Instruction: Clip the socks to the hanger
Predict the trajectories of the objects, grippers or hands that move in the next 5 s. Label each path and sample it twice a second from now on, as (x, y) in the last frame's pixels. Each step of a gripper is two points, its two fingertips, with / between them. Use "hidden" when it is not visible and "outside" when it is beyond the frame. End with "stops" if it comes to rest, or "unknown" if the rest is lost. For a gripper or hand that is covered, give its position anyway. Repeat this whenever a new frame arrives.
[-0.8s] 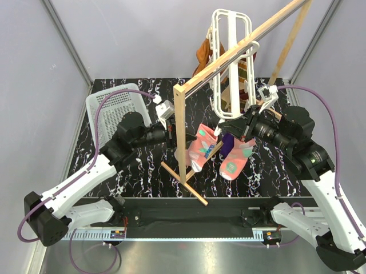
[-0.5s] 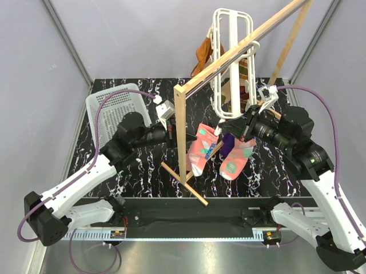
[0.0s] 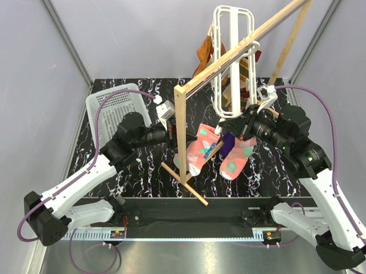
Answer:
pink patterned sock: (199, 150) (201, 151) (207, 150) (209, 149) (210, 145) (213, 139) (207, 133) (204, 128) (204, 125) (203, 127) (205, 128)
white clip hanger: (234, 60) (237, 59) (236, 60) (236, 60) (241, 59) (251, 59) (249, 64) (253, 66) (255, 67) (253, 67) (252, 66)
pink patterned sock: (237, 157) (237, 157) (237, 157) (237, 157) (238, 157) (241, 156) (232, 155) (221, 150) (224, 147) stops
robot's left gripper: (198, 138)/(198, 138) (199, 140)/(199, 140) (205, 139)/(205, 139) (205, 139)/(205, 139) (207, 136)/(207, 136) (196, 123)/(205, 131) (164, 117)/(181, 121) (129, 125)/(147, 123) (144, 157)/(156, 157) (157, 160)/(161, 160) unknown
robot's right gripper: (223, 123)/(223, 123) (224, 122)/(224, 122) (222, 122)/(222, 122) (221, 123)/(221, 123) (221, 123)/(221, 123) (218, 129)/(227, 126) (223, 139)/(234, 129) (256, 157)/(270, 145) (233, 164)/(248, 166) (227, 160)/(237, 164) unknown

